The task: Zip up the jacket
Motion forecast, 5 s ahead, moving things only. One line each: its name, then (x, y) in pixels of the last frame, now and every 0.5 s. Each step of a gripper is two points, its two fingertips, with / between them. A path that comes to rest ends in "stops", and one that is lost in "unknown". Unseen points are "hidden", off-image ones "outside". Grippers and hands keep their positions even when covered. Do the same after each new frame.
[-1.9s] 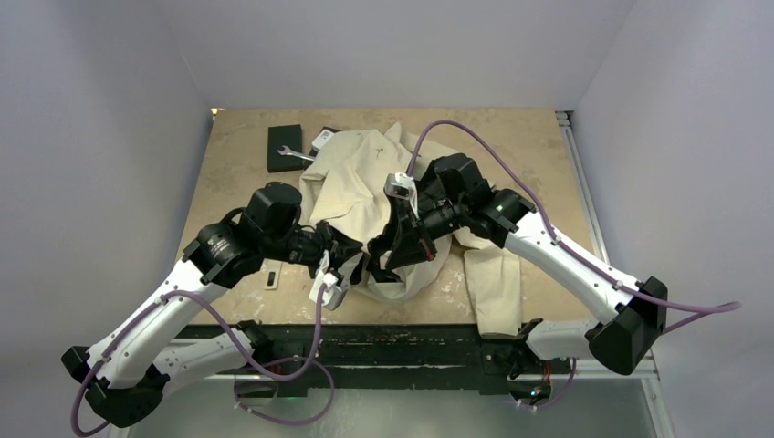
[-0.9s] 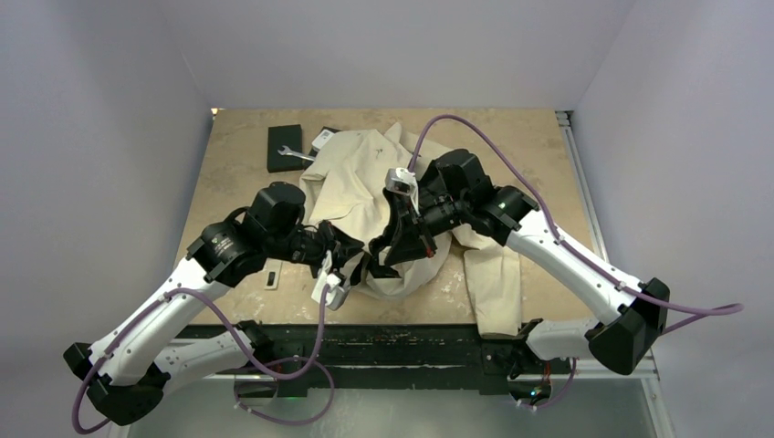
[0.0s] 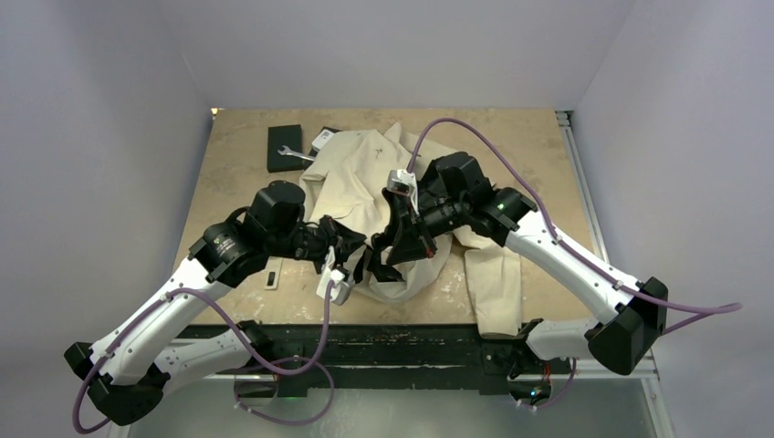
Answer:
robot's left gripper: (367, 239)/(366, 240) (366, 243)/(365, 245) (365, 244)/(364, 245) (364, 248)/(363, 249) (364, 251)/(363, 252) (371, 236)/(361, 255) (357, 223)/(358, 259) (357, 228)/(362, 254) (370, 233)/(375, 257) (367, 229)/(371, 242) (370, 240)/(370, 243)

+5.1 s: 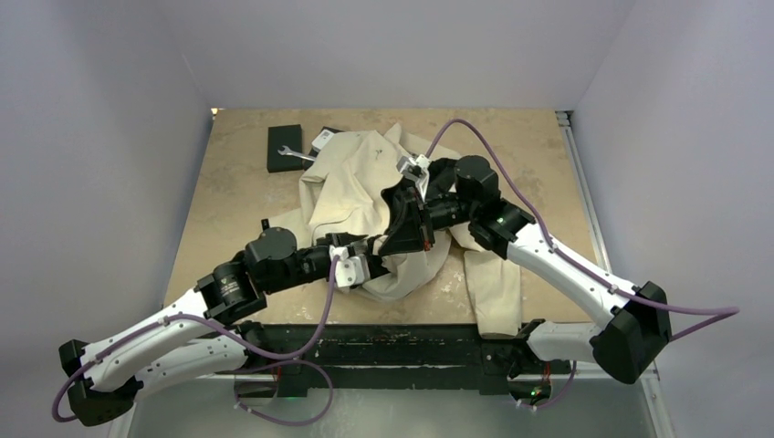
robot's left gripper: (369, 236)/(372, 250) (361, 220)/(371, 250) (360, 198)/(375, 236) (362, 208)/(368, 239) (360, 210)/(364, 228) (362, 201)/(375, 244) (360, 207)/(371, 249) (341, 188)/(358, 231) (333, 187)/(351, 231) (330, 187)/(344, 216) (330, 188)/(340, 207)
robot's right gripper: (378, 251)/(378, 251) (375, 240)/(375, 240) (372, 234)/(372, 234) (371, 232)/(371, 232) (372, 224)/(372, 224) (373, 219)/(373, 219) stops

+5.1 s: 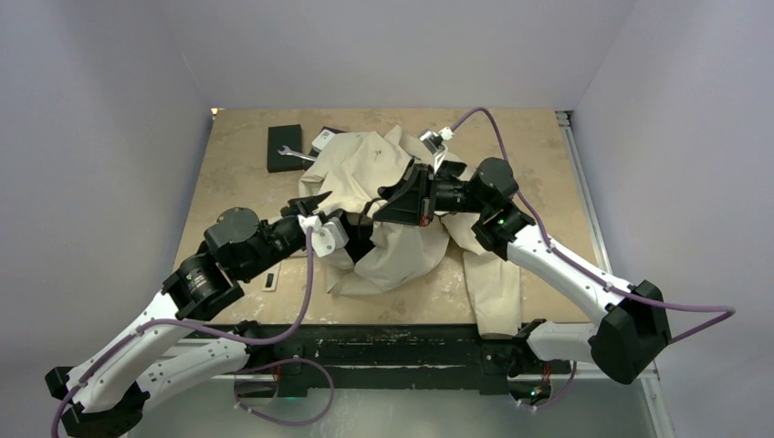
robot's left gripper: (333, 192)/(341, 207) (344, 188)/(360, 230) (352, 193)/(360, 216) (350, 196)/(355, 208) (346, 188)/(361, 228) (354, 194)/(363, 221) (359, 205)/(361, 211) (358, 211)/(359, 213) (360, 229)/(360, 230) (363, 236)/(363, 237) (364, 248)/(364, 250)
robot's right gripper: (372, 214)/(372, 214) (372, 214)/(372, 213) (373, 215)/(373, 215) (373, 215)/(373, 215) (373, 215)/(373, 215) (373, 214)/(373, 214) (373, 215)/(373, 215) (374, 218)/(374, 218) (376, 229)/(376, 229) (379, 237)/(378, 236) (376, 219)/(378, 205)

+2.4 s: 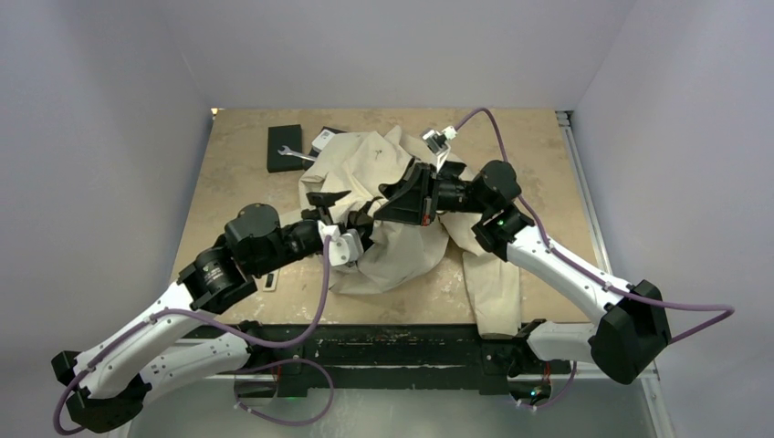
robot's left gripper: (352, 191)/(363, 226) (358, 203)/(361, 212) (359, 209)/(359, 211) (360, 224)/(360, 226) (362, 235)/(362, 237) (364, 244)/(364, 245) (365, 255)/(365, 257) (366, 255)/(366, 257) (367, 255)/(367, 257) (367, 256)/(367, 259) (366, 239)/(366, 274)
robot's right gripper: (373, 214)/(373, 214) (373, 215)/(373, 215) (374, 217)/(374, 217) (375, 226)/(375, 226) (378, 236)/(378, 236) (376, 223)/(375, 213) (365, 252)/(367, 233) (359, 262)/(361, 247) (362, 257)/(362, 256) stops

